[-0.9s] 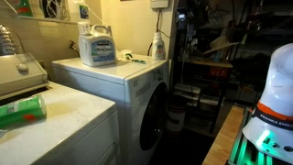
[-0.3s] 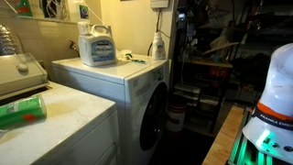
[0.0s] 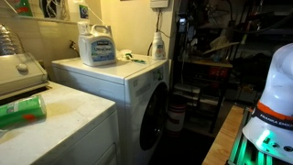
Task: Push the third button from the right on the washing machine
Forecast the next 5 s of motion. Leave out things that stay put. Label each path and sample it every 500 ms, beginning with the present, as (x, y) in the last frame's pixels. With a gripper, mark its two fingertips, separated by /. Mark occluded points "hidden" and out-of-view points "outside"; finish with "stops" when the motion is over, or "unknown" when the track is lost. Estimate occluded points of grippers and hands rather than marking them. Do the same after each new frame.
gripper: (190, 38)/(183, 34) (200, 46)/(195, 46) (201, 57)/(197, 60) (200, 61)/(196, 65) (198, 62)/(194, 66) (187, 67)/(185, 69) (178, 69)/(178, 69) (177, 69)/(177, 69) (175, 71)/(175, 71) (173, 72)/(173, 72) (170, 73)/(170, 73)

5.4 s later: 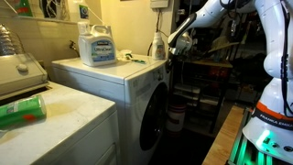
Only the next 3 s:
gripper: (168, 73)/(168, 73) (168, 73)/(168, 73) (169, 73)/(169, 73) (181, 71)/(181, 71) (178, 54)/(177, 55) (174, 42)/(170, 41) (175, 41)/(172, 41)

